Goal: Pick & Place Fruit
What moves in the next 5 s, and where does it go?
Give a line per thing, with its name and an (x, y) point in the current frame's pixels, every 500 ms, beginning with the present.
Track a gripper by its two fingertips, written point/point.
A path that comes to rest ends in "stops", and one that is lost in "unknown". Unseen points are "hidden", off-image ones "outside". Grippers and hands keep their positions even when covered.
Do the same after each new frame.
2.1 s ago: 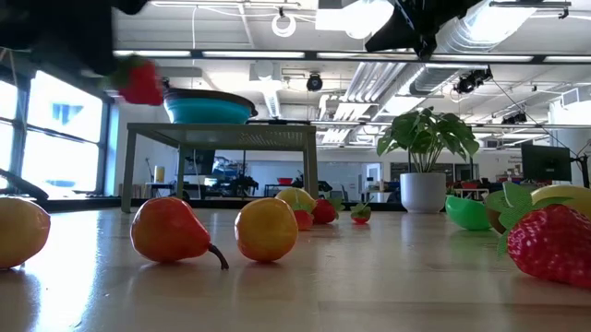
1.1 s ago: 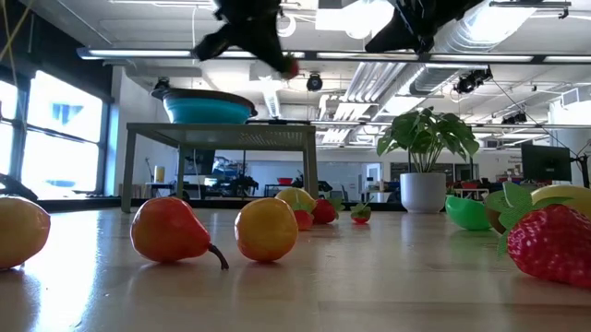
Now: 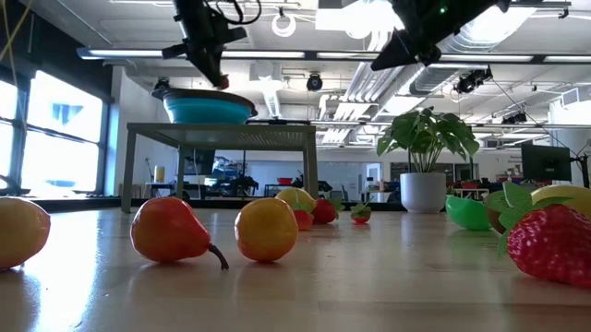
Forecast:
robot's left gripper: (217, 85)/(217, 85) (195, 101)/(195, 101) (191, 112)/(191, 112) (188, 109)/(195, 110) (218, 79)/(220, 79) (253, 61)/(253, 61) (281, 48)/(281, 48) (298, 41)/(298, 41) (299, 36)/(299, 36) (292, 14)/(292, 14) (280, 26)/(280, 26)

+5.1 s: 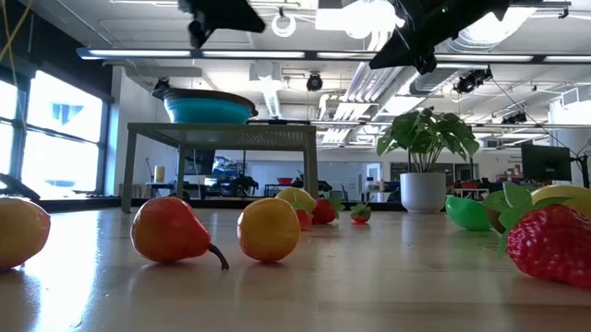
robot's left gripper: (268, 26)/(268, 26) (234, 61)/(234, 61) (249, 92)/(252, 87) (278, 81)/(283, 69) (283, 134)/(286, 128) (297, 153)/(300, 144) (290, 178)/(291, 174) (287, 197)/(288, 197) (291, 208)/(293, 209) (291, 216)/(294, 217) (292, 216)/(296, 216)
robot's right gripper: (371, 66)/(371, 66) (367, 58)/(367, 58) (366, 55)/(366, 55) (366, 54)/(366, 54) (368, 50)/(368, 50) (369, 52)/(369, 52) (374, 60)/(374, 60) stops

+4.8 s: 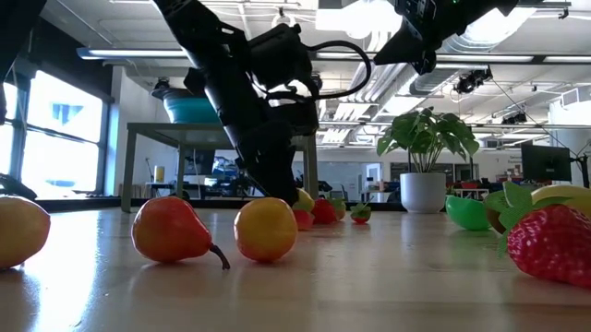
yellow lemon: (294, 205) (294, 205) (294, 205) (295, 205) (295, 197) (296, 130) (305, 37) (284, 23) (260, 42) (238, 68) (215, 79)
robot's left gripper: (292, 216)/(296, 216) (291, 216)/(296, 217) (290, 217)/(294, 217) (288, 218)/(296, 216) (288, 217)/(297, 213) (293, 151)/(304, 135) (310, 50)/(322, 29) (277, 20)/(293, 13) (253, 58)/(269, 54) (233, 79)/(248, 76) (208, 91)/(223, 90)
robot's right gripper: (375, 61)/(375, 61) (375, 61)/(375, 61) (375, 61)/(375, 61) (375, 61)/(375, 61) (375, 61)/(375, 61) (375, 61)/(375, 61) (375, 61)/(375, 61) (374, 60)/(374, 60) (374, 62)/(374, 62) (376, 68)/(376, 68) (378, 73)/(378, 73)

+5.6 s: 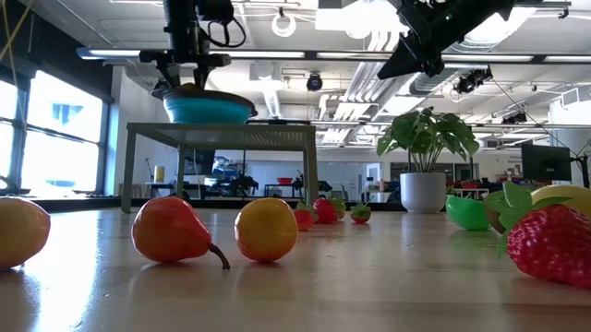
robot's left gripper: (180, 97)/(198, 98) (178, 96)/(195, 98) (175, 99)/(200, 102) (208, 77)/(231, 75) (238, 56)/(248, 53) (270, 34)/(271, 34) (316, 62)/(316, 62) (300, 83)/(300, 83) (247, 125)/(249, 123) (254, 175)/(291, 155) (278, 200)/(322, 176)
robot's right gripper: (380, 76)/(380, 76) (380, 76)/(380, 76) (380, 76)/(380, 76) (379, 74)/(379, 74) (379, 74)/(379, 74) (383, 72)/(383, 72) (385, 63)/(385, 63) (374, 54)/(374, 54) (374, 54)/(374, 54) (375, 57)/(375, 57) (376, 58)/(376, 58)

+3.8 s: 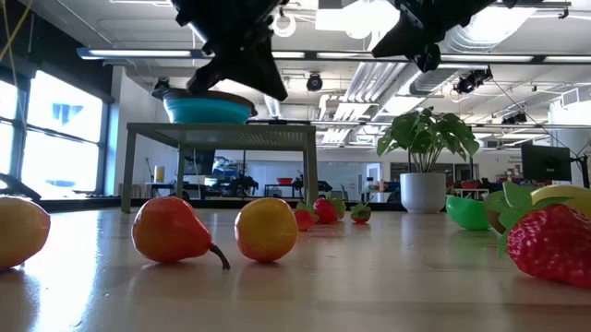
small light-red strawberry: (302, 218) (302, 218) (302, 218) (302, 218) (302, 218) (302, 218) (303, 218) (310, 214) (315, 169) (297, 94) (271, 60)
robot's left gripper: (284, 98)/(285, 98) (250, 144)/(270, 132) (275, 191)/(321, 163) (285, 207)/(326, 188) (299, 213)/(335, 196) (306, 209)/(326, 200) (311, 207)/(320, 203) (315, 205)/(316, 205) (331, 168)/(331, 168) (305, 84)/(305, 84) (281, 53)/(281, 53)

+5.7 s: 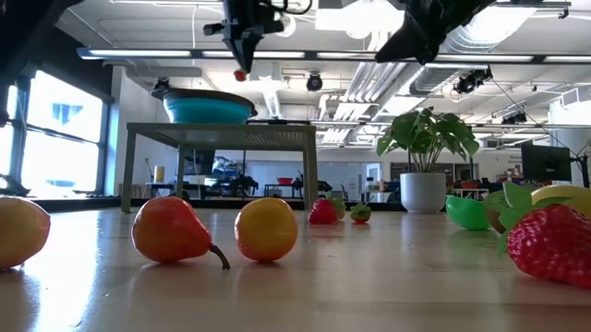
robot's left gripper: (246, 73)/(246, 73) (236, 90)/(236, 90) (231, 115)/(231, 115) (230, 114)/(233, 115) (229, 94)/(234, 95) (260, 81)/(261, 81) (276, 73)/(276, 73) (266, 112)/(266, 112) (207, 84)/(207, 84) (84, 2)/(84, 2) outside
robot's right gripper: (377, 59)/(377, 59) (379, 66)/(379, 66) (379, 67)/(379, 67) (379, 67)/(379, 67) (379, 67)/(379, 67) (378, 65)/(378, 65) (396, 71)/(396, 71) (412, 52)/(412, 52) (402, 46)/(402, 46) (399, 44)/(399, 44) (399, 43)/(399, 43)

